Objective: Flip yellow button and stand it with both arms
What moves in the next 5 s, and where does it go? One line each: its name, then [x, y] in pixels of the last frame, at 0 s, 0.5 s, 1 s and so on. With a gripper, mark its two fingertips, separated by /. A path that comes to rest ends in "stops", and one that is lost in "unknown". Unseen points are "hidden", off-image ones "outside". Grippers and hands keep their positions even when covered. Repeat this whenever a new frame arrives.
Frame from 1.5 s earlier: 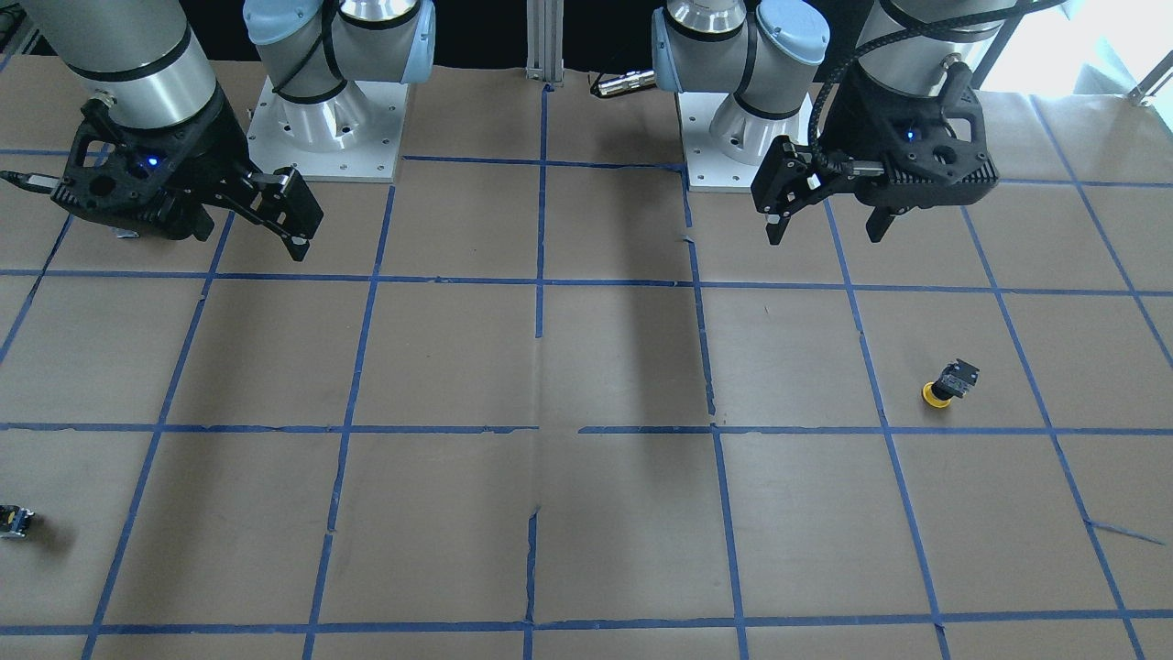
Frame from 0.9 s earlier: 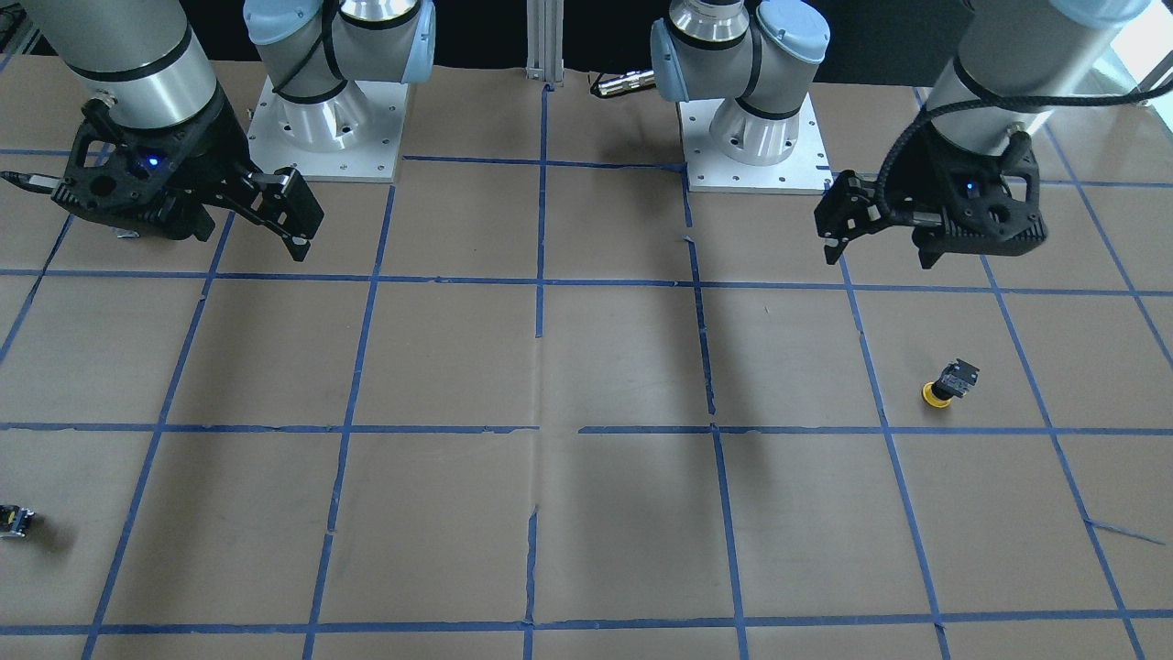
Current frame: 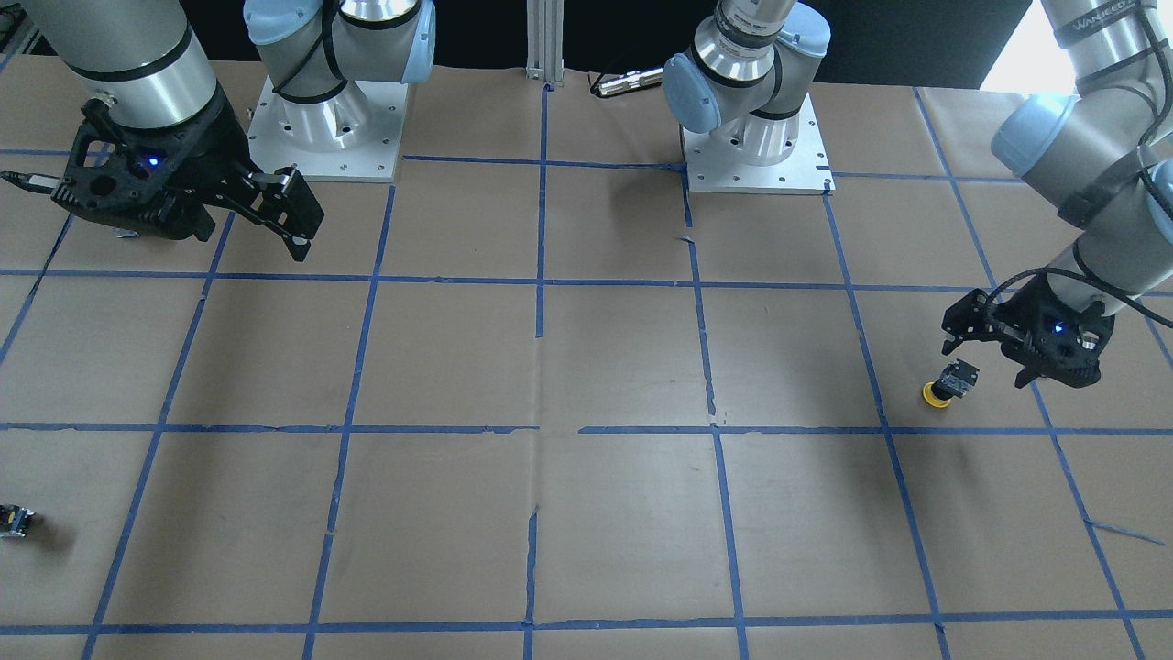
yellow push button: [949, 383] [949, 383] [949, 383] [900, 366] [827, 340] [738, 294] [641, 236] [544, 178] [515, 162] stops
robot's left gripper: [1011, 379]/[944, 349] [989, 392]/[930, 359] [972, 395]/[934, 371] [964, 391]/[939, 375] [878, 353]/[855, 334] [677, 290]/[658, 269] [553, 197]/[543, 169] [529, 176]/[525, 146] stops
robot's right gripper: [300, 254]/[212, 235] [299, 255]/[212, 236] [298, 255]/[210, 236] [295, 265]/[210, 245] [291, 286]/[209, 262] [328, 351]/[276, 312] [375, 384]/[363, 326] [402, 354]/[408, 285] [448, 297]/[450, 231] [429, 278]/[432, 212] [442, 226]/[444, 161]

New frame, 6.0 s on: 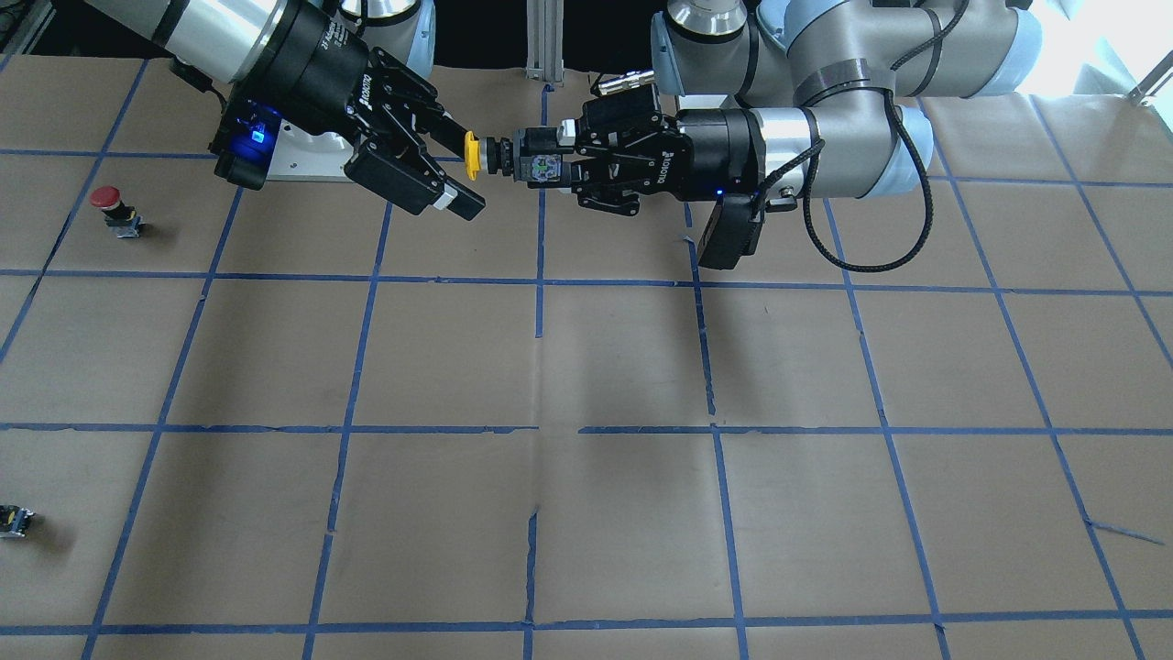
yellow push button: [515, 158] [516, 158] [518, 159] [491, 178] [358, 246] [219, 310] [117, 345] [15, 379] [37, 365] [60, 351] [81, 337]
robot's left gripper: [524, 173]/[523, 143] [524, 170]/[523, 140] [525, 171]/[524, 134] [537, 186]/[535, 119] [560, 234]/[537, 178] [613, 305]/[567, 269] [680, 321]/[612, 300] [736, 296]/[659, 285] [792, 283]/[710, 274] [841, 252]/[757, 247] [874, 249]/[786, 250]
robot's right gripper: [478, 209]/[474, 149] [491, 195]/[488, 162] [495, 191]/[492, 162] [468, 210]/[468, 181] [323, 279]/[325, 253] [187, 341]/[172, 324] [54, 385]/[24, 384] [23, 381]/outside [77, 365]/[46, 383] [87, 342]/[59, 361] [84, 331]/[50, 353]

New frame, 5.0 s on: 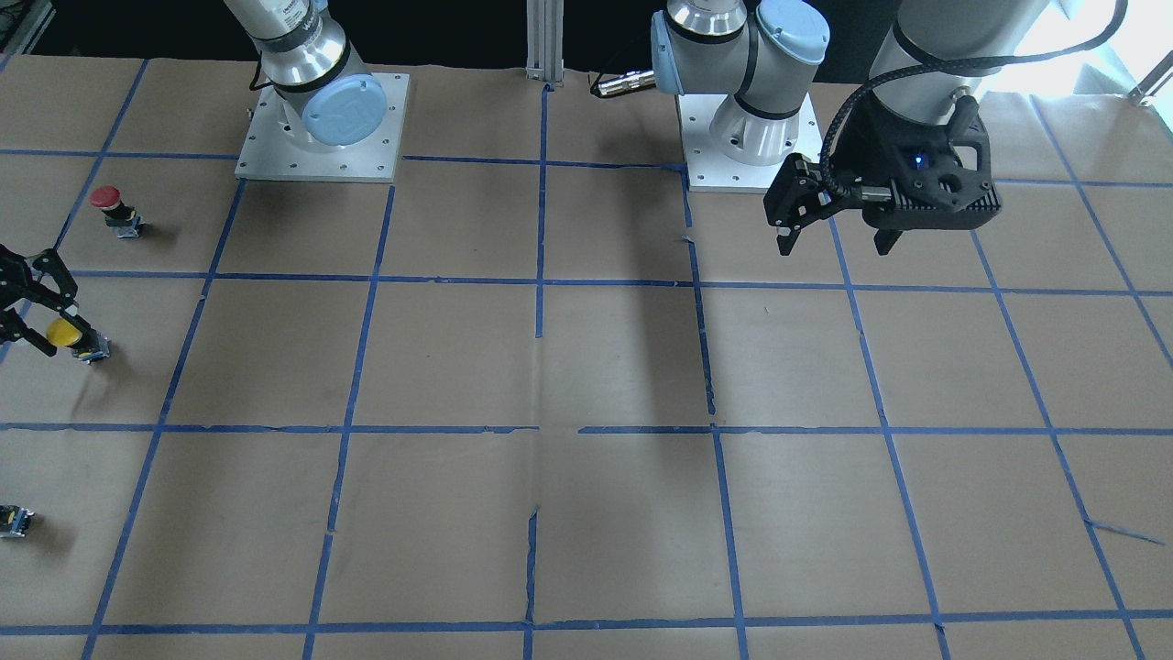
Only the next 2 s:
robot's right gripper: [84, 333]/[52, 353] [50, 313]/outside outside [37, 256]/outside [247, 247]/[158, 223]

